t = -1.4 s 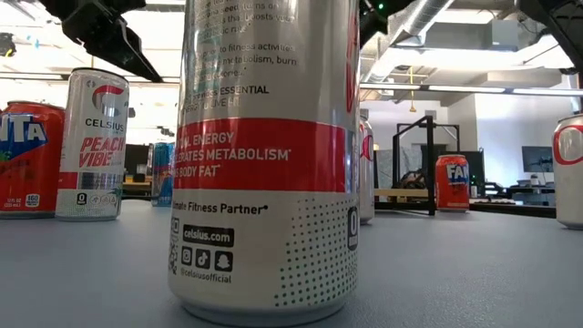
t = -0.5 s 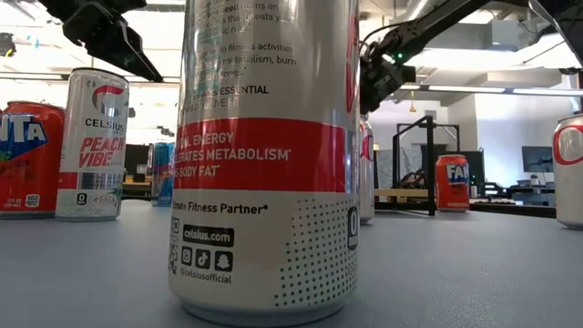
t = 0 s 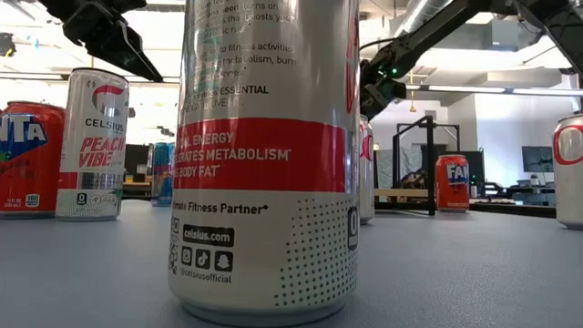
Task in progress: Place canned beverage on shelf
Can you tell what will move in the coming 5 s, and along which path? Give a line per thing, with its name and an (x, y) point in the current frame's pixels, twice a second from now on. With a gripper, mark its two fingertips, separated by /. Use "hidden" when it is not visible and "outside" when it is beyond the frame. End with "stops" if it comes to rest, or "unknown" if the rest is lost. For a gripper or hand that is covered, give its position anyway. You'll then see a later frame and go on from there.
robot's right gripper: (326, 137)/(326, 137) (316, 137)/(316, 137) (309, 138)/(309, 138) (306, 137)/(306, 137) (299, 155)/(299, 155) (289, 146)/(289, 146) (287, 144)/(287, 144) (301, 116)/(301, 116) (380, 90)/(380, 90) (434, 116)/(438, 117) (434, 148)/(448, 149)

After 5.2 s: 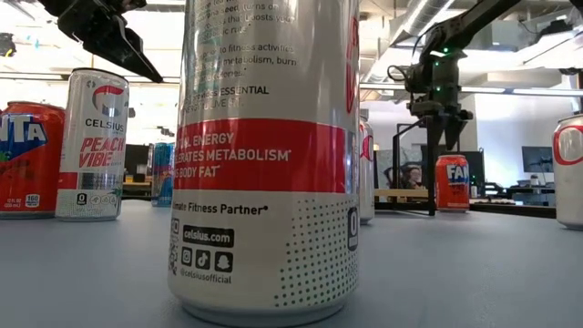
orange Fanta can: (452, 183) (455, 183) (458, 182) (451, 171) (428, 142) (404, 113) (362, 118) (366, 150) (366, 150) (365, 155) (365, 156)
robot's right gripper: (434, 148)/(448, 149) (437, 159)/(452, 160) (446, 171)/(460, 171) (454, 178)/(464, 178) (437, 158)/(448, 158) (397, 105)/(407, 103) (355, 109)/(360, 111) (365, 138)/(365, 143) (366, 137)/(365, 142) (365, 136)/(362, 142) (356, 97)/(354, 106)

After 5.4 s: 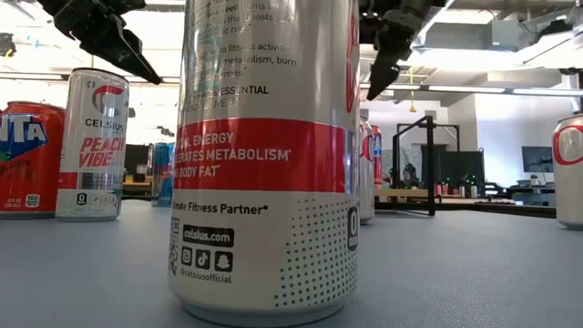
robot's right gripper: (371, 83)/(368, 99) (383, 119)/(378, 127) (390, 148)/(390, 148) (372, 147)/(372, 147) (373, 147)/(373, 147) (363, 146)/(363, 146) (358, 144)/(358, 144) (335, 139)/(335, 139) (330, 142)/(330, 142) (327, 139)/(327, 139) (324, 136)/(324, 136)

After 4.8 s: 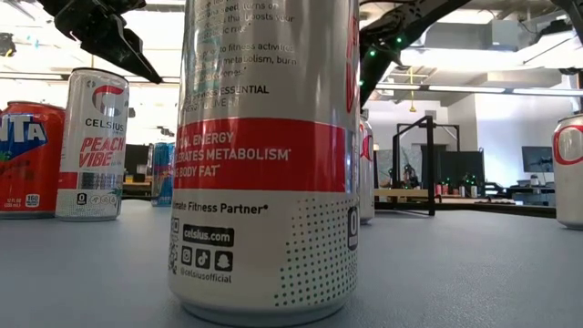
robot's right gripper: (326, 138)/(326, 138) (324, 136)/(324, 136) (319, 107)/(319, 107) (337, 59)/(337, 59) (336, 29)/(326, 44) (459, 64)/(453, 89) (579, 94)/(575, 106) outside outside (575, 106)/outside (576, 105)/outside

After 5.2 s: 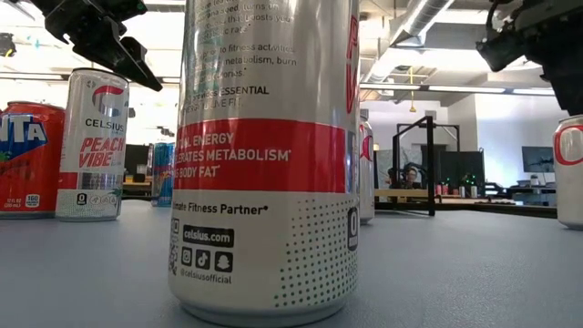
silver Diet Coke can: (578, 171) (579, 171) (580, 171) (580, 171) (578, 171) (503, 137) (400, 113) (370, 138) (382, 157) stops
robot's right gripper: (575, 108)/outside (581, 111)/outside outside outside outside (507, 106)/(513, 124) (393, 87)/(393, 101) (374, 132)/(374, 139) (385, 141)/(387, 147) stops

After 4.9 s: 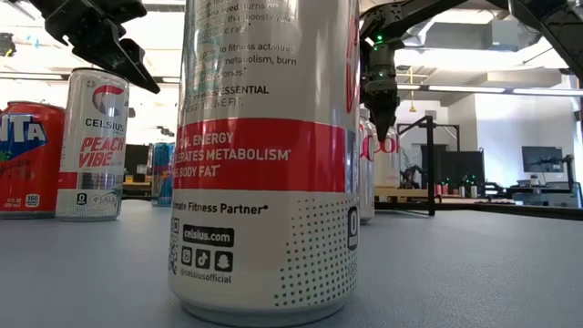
robot's left gripper: (159, 90)/(146, 83) (159, 90)/(146, 83) (159, 91)/(145, 82) (160, 96)/(146, 89) (161, 98)/(148, 92) (161, 98)/(148, 93) (161, 98)/(148, 93) (161, 98)/(148, 93) (161, 98)/(148, 93) (161, 98)/(148, 93) (177, 76)/(168, 67)
robot's right gripper: (384, 140)/(385, 147) (368, 110)/(370, 117) (376, 72)/(371, 83) (381, 117)/(381, 117) (385, 140)/(385, 140) (379, 141)/(379, 141) (378, 142)/(378, 142) (380, 143)/(380, 143) (382, 143)/(382, 143) (368, 105)/(368, 105) (399, 58)/(399, 58)

